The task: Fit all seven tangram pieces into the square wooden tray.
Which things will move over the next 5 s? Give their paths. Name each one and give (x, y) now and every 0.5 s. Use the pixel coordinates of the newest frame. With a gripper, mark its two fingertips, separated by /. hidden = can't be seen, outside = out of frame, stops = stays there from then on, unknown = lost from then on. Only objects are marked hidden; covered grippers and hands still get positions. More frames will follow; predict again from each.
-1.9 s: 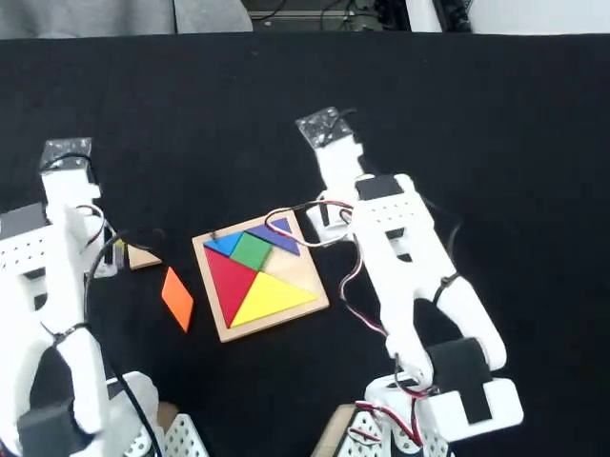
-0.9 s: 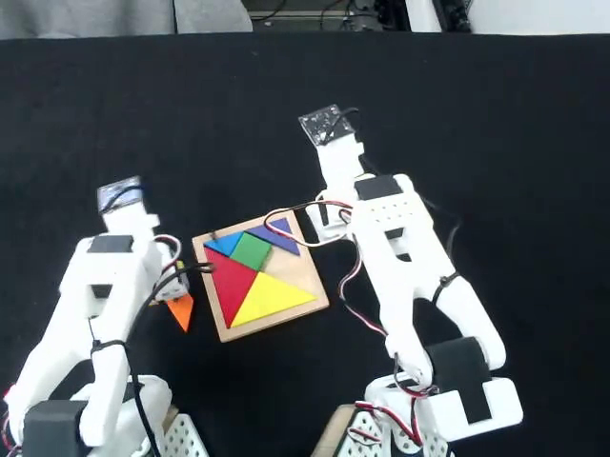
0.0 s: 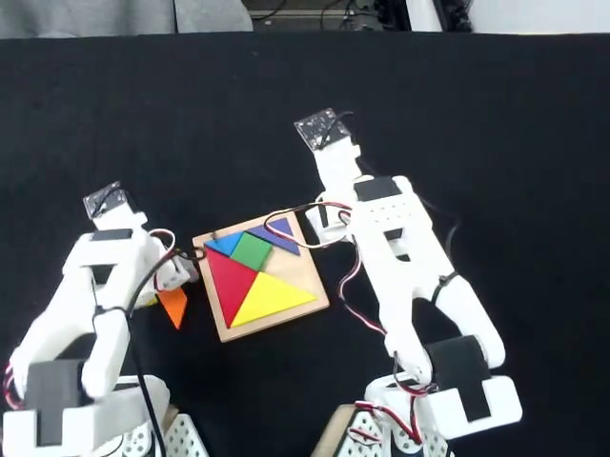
orange parallelogram piece: (172, 297) (175, 293) (152, 249) (144, 211) (146, 201) (149, 196) (152, 190) (151, 187) (149, 184) (151, 187) (154, 192)
left gripper: (153, 304)/(181, 287) (158, 294)/(183, 282) (137, 245)/(164, 237) (132, 204)/(158, 213) (135, 192)/(158, 207) (139, 186)/(160, 203) (142, 180)/(161, 200) (138, 172)/(157, 190) (131, 164)/(151, 178) (139, 164)/(160, 177) (151, 168)/(174, 179)

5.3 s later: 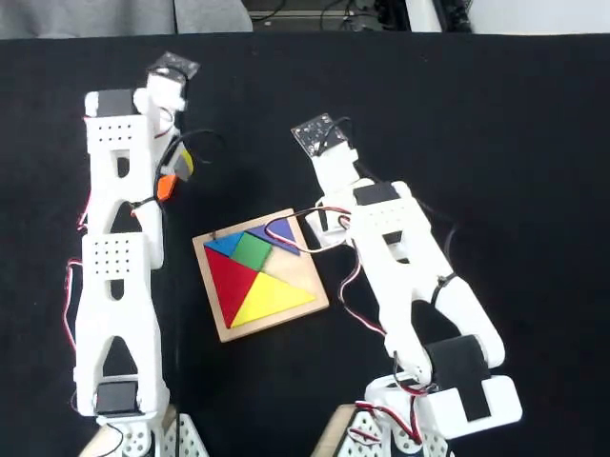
orange parallelogram piece: (155, 194) (152, 198) (163, 201) (165, 201) (167, 200) (168, 200) (169, 198) (173, 186) (178, 175) (181, 161) (198, 199)
large yellow triangle piece: (269, 299) (269, 299) (269, 299) (269, 299) (269, 299) (269, 299) (269, 299) (269, 299) (269, 299) (269, 299) (254, 301)
left gripper: (158, 169)/(182, 180) (130, 182)/(146, 194) (144, 189)/(158, 203) (150, 189)/(164, 216) (160, 187)/(172, 216) (161, 188)/(171, 217) (157, 188)/(167, 216) (163, 177)/(174, 203) (169, 167)/(180, 190) (169, 157)/(194, 158) (186, 202)/(212, 192)
right gripper: (348, 229)/(335, 234) (348, 229)/(335, 234) (345, 238)/(332, 243) (345, 238)/(332, 243) (345, 238)/(332, 243) (345, 238)/(332, 243) (346, 238)/(333, 242) (351, 236)/(338, 241) (356, 235)/(343, 239) (363, 254)/(349, 259) (334, 282)/(322, 289)

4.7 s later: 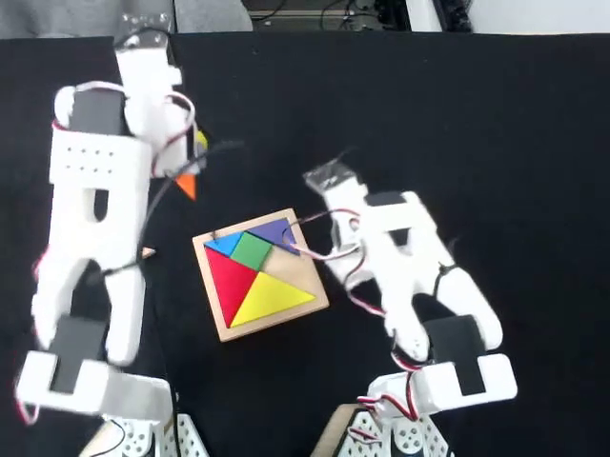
orange parallelogram piece: (186, 171) (207, 218) (230, 246) (254, 273) (262, 273) (266, 275) (267, 277) (269, 278) stops
square wooden tray: (260, 274) (242, 275) (237, 275) stops
large red triangle piece: (230, 282) (212, 277) (207, 275) (202, 273) stops
large yellow triangle piece: (269, 299) (244, 302) (238, 301) (232, 301) stops
green square piece: (251, 251) (238, 251) hidden hidden (232, 250) stops
small blue triangle piece: (225, 244) (215, 239) (213, 238) stops
purple triangle piece: (277, 235) (267, 238) stops
left gripper: (173, 171)/(200, 164) (194, 223)/(220, 211) (218, 250)/(244, 243) (241, 277)/(268, 274) (249, 280)/(278, 278) (251, 282)/(287, 279) (213, 286)/(249, 280) (151, 291)/(180, 281) (89, 296)/(111, 283) (76, 297)/(97, 283) (76, 297)/(97, 283)
right gripper: (363, 268)/(350, 273) (315, 292)/(303, 300) (345, 273)/(333, 279) (376, 254)/(362, 258) (373, 256)/(360, 260) (373, 257)/(359, 261) (355, 261)/(342, 266) (325, 268)/(314, 275) (295, 276)/(285, 284) (287, 275)/(278, 283) (285, 272)/(276, 280)

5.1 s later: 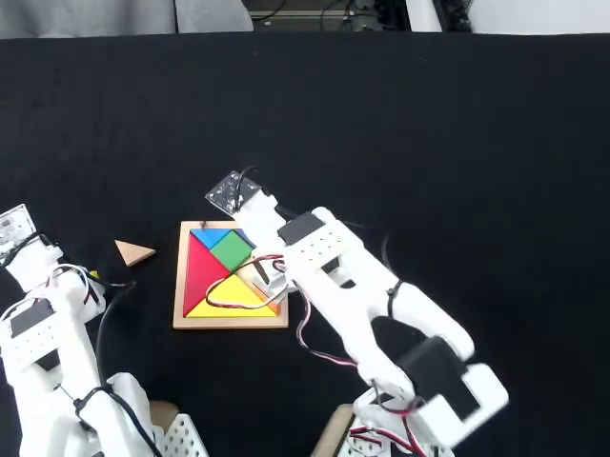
left gripper: (76, 297)/(97, 283) (76, 297)/(97, 283) (76, 297)/(97, 283) (75, 296)/(96, 281) (73, 288)/(94, 273) (98, 283)/(114, 260) (122, 277)/(134, 247) (119, 268)/(130, 238) stops
right gripper: (285, 271)/(275, 280) (271, 266)/(262, 275) (260, 263)/(250, 272) (262, 262)/(252, 271) (281, 244)/(271, 253) (294, 248)/(283, 256) (306, 251)/(295, 258) stops

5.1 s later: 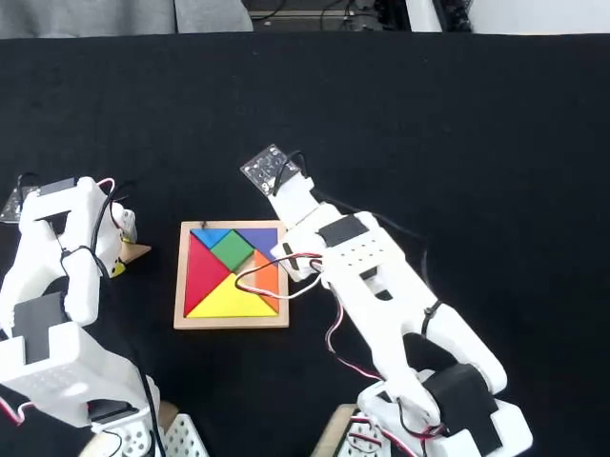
small tan triangle piece: (130, 251) (128, 254) (158, 234) (244, 268) (245, 274) (247, 275) (248, 276) hidden hidden (247, 272) (247, 272)
left gripper: (121, 270)/(129, 242) (117, 270)/(127, 244) (142, 229)/(173, 227) (232, 259)/(261, 264) (231, 266)/(260, 270) (234, 268)/(264, 270) (239, 271)/(271, 273) (260, 281)/(293, 287) (257, 283)/(288, 287) (250, 267)/(289, 268) (250, 271)/(286, 271)
right gripper: (309, 251)/(297, 259) (309, 251)/(297, 259) (321, 243)/(310, 249) (373, 222)/(359, 224) (373, 222)/(359, 224) (373, 222)/(359, 224) (379, 222)/(365, 223) (409, 220)/(396, 218) stops

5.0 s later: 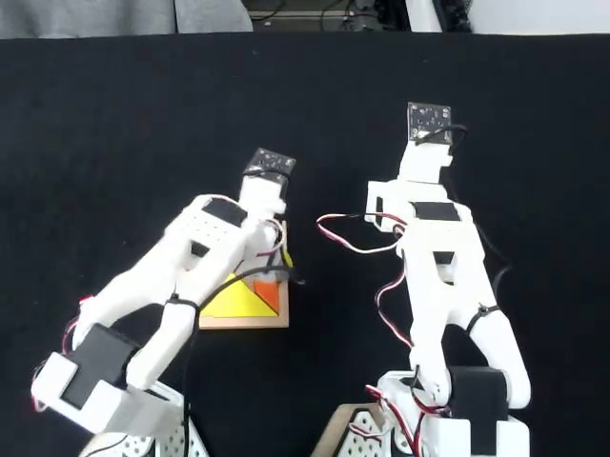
orange parallelogram piece: (267, 281) (267, 281) (267, 281) (267, 281) (267, 281) (272, 281) (289, 281) stops
small tan triangle piece: (247, 272) (247, 271) (247, 271) (247, 271) (247, 271) (252, 271) (269, 270) stops
square wooden tray: (233, 274) (233, 274) (233, 274) (233, 274) (233, 274) (237, 274) (254, 273) stops
large red triangle piece: hidden (202, 273) (202, 273) (202, 273) (202, 273) (207, 273) (225, 272) stops
large yellow triangle piece: (232, 301) (232, 301) (232, 301) (232, 301) (232, 301) (236, 301) (254, 300) stops
green square piece: hidden (232, 250) (232, 250) (232, 250) (232, 250) (236, 249) (254, 249) stops
small blue triangle piece: hidden (211, 236) (211, 236) (211, 236) (211, 236) (215, 235) (234, 235) stops
purple triangle piece: hidden (264, 241) (264, 241) (264, 241) (264, 241) (269, 241) (286, 241) stops
left gripper: (250, 271)/(286, 271) (139, 202)/(192, 176) (91, 228)/(138, 199) (116, 248)/(154, 228) (140, 268)/(170, 258) (166, 282)/(188, 279) (185, 282)/(207, 279) (109, 139)/(134, 129) (31, 135)/(38, 125) (0, 269)/(0, 260) (0, 414)/(0, 405)
right gripper: (408, 220)/(395, 219) (406, 218)/(392, 217) (406, 212)/(393, 212) (399, 225)/(386, 226) (392, 238)/(379, 239) (386, 248)/(373, 250) (386, 248)/(373, 250) (406, 186)/(392, 189) (435, 128)/(418, 131) (490, 189)/(477, 200) (535, 379)/(522, 384)

